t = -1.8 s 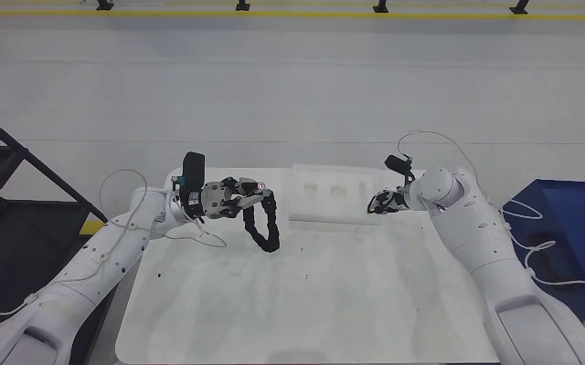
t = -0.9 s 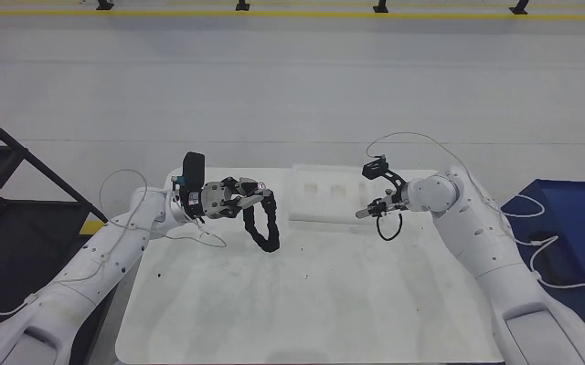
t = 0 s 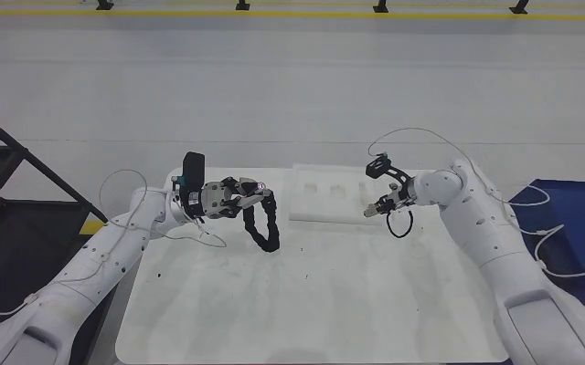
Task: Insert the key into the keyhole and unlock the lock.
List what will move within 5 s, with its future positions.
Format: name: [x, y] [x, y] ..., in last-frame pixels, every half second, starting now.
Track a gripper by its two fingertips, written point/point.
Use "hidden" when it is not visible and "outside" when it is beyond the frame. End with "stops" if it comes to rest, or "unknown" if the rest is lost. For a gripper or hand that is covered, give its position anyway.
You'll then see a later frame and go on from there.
black chain lock: [261, 218] [261, 218] [261, 218] [261, 218] [261, 218] [261, 218] [261, 218] [261, 218] [261, 218] [262, 217] [278, 228]
small metal key: [363, 196] [363, 196] [363, 196] [366, 209] [368, 202] [367, 198] [363, 195] [350, 209] [335, 208] [333, 209] [331, 215]
white foam block: [335, 194] [335, 194] [335, 194] [334, 196] [339, 187] stops
robot's left gripper: [271, 191]/[271, 192] [271, 191]/[271, 192] [271, 191]/[271, 192] [271, 191]/[271, 192] [271, 191]/[271, 192] [271, 191]/[271, 192] [271, 191]/[271, 192] [271, 191]/[271, 192] [271, 191]/[271, 192] [271, 191]/[271, 192] [291, 201]/[291, 203]
robot's right gripper: [371, 213]/[398, 190] [375, 218]/[394, 188] [373, 215]/[383, 198] [375, 208]/[375, 207] [376, 200]/[376, 199] [374, 195]/[374, 194] [370, 193]/[370, 192] [356, 207]/[357, 207] [340, 208]/[340, 208] [344, 204]/[344, 203] [339, 211]/[339, 210]

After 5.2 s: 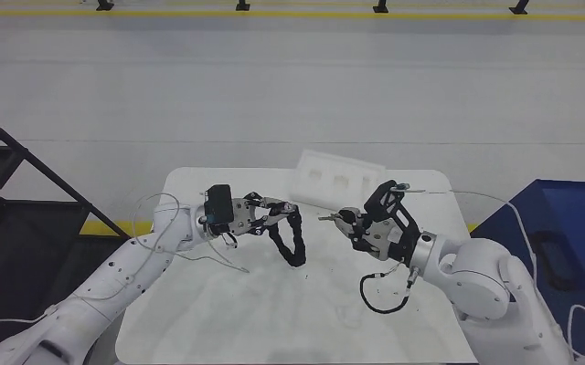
black chain lock: [288, 235] [289, 232] [294, 238] [305, 241] [305, 240] [305, 242] [305, 242] [305, 242] [304, 242] [302, 244] [296, 248]
small metal key: [330, 218] [327, 222] [329, 223] [330, 226] [329, 224] [328, 224] [328, 224] [326, 223] [322, 223] stops
robot's left gripper: [296, 206]/[297, 208] [301, 211]/[301, 213] [312, 217]/[313, 219] [321, 219]/[321, 221] [322, 220]/[322, 222] [322, 219]/[322, 221] [322, 220]/[322, 222] [322, 220]/[323, 222] [322, 220]/[322, 222] [320, 219]/[320, 221] [315, 227]/[315, 229]
robot's right gripper: [338, 219]/[339, 218] [335, 224]/[336, 223] [335, 226]/[335, 226] [336, 229]/[337, 229] [334, 227]/[335, 226] [335, 225]/[335, 225] [334, 225]/[334, 225] [330, 227]/[330, 227] [324, 228]/[325, 228] [315, 241]/[338, 223] [325, 278]/[353, 221]

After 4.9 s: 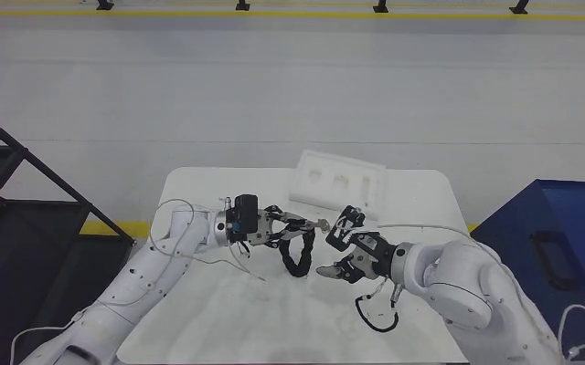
small metal key: [320, 224] [321, 223] [330, 222] [334, 222] [334, 223] [334, 231] [333, 234] [332, 234] [334, 234] [333, 232] [331, 230]
robot's left gripper: [315, 224]/[316, 227] [312, 226]/[312, 228] [321, 224]/[321, 226] [329, 222]/[329, 224] [327, 225]/[327, 227] [328, 232]/[327, 234] [327, 234]/[327, 236] [329, 235]/[328, 237] [329, 233]/[329, 235] [327, 231]/[327, 233] [324, 231]/[324, 233]
robot's right gripper: [324, 275]/[355, 220] [325, 274]/[351, 218] [338, 282]/[352, 212] [330, 286]/[341, 216] [341, 279]/[349, 208] [344, 251]/[345, 214] [340, 239]/[341, 230] [333, 238]/[335, 229] [335, 237]/[338, 230] [340, 268]/[354, 208] [340, 267]/[343, 204]

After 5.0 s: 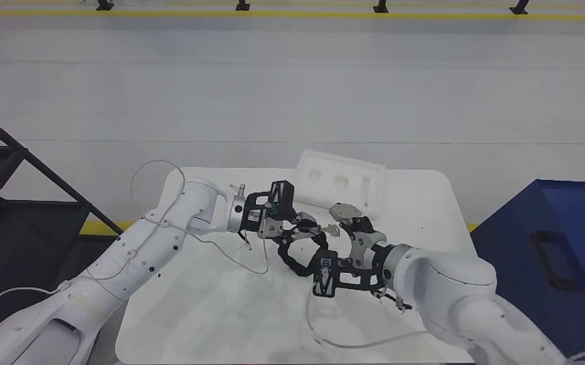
black chain lock: [303, 251] [302, 252] [302, 252] [302, 252] [305, 252] [308, 252] [311, 248] [316, 237] [320, 244] [319, 255] [317, 267]
small metal key: [331, 230] [329, 232] hidden hidden hidden hidden [327, 220] [312, 204] [309, 219] [314, 246] [321, 275]
robot's left gripper: [324, 231]/[324, 233] [322, 233]/[322, 235] [323, 234]/[323, 236] [322, 233]/[322, 235] [322, 227]/[322, 228] [326, 226]/[326, 228] [328, 225]/[327, 227] [317, 208]/[317, 210] [308, 217]/[308, 218] [309, 232]/[304, 257] [304, 173]/[296, 230]
robot's right gripper: [340, 265]/[342, 205] [340, 236]/[340, 223] [324, 234]/[325, 233] [321, 234]/[321, 233] [321, 254]/[338, 214] [323, 268]/[341, 211] [315, 247]/[322, 226] [338, 228]/[338, 227] [348, 238]/[354, 228] [344, 262]/[361, 215] [344, 243]/[353, 188]

